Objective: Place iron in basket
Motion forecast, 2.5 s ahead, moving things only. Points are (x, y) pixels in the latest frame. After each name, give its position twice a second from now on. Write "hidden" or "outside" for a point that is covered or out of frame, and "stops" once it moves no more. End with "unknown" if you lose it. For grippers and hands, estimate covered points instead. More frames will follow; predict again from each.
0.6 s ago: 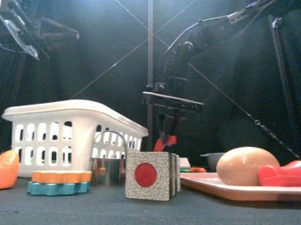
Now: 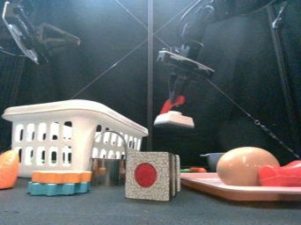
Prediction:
white toy iron with red handle: (174, 116) (135, 98) (121, 116) (108, 133) (104, 144) (103, 149)
robot's left gripper: (63, 37) (66, 48) stops
robot's right gripper: (177, 98) (150, 74) (118, 85) (117, 105) (115, 113) (112, 113)

